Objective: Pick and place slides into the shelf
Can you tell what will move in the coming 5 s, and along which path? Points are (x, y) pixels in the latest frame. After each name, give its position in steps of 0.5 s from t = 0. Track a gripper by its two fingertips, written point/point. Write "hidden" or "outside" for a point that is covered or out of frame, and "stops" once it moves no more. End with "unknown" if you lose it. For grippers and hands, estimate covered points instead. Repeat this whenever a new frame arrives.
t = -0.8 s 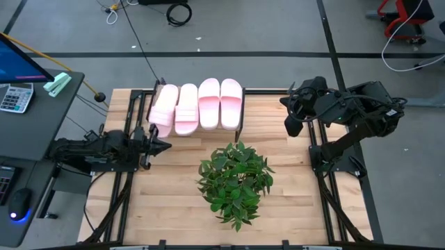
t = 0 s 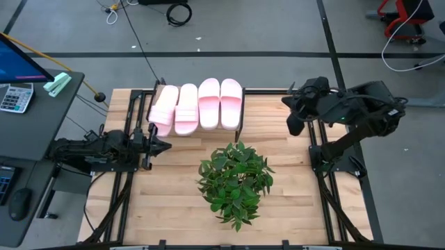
robot's right gripper: (282, 100)/(282, 100) (304, 99)/(304, 99) (313, 108)/(313, 108) (306, 119)/(306, 119) (297, 128)/(297, 128) (285, 130)/(285, 130) (281, 131)/(281, 131) (280, 137)/(280, 137) (278, 140)/(278, 140) (277, 148)/(277, 148) (277, 149)/(277, 148)

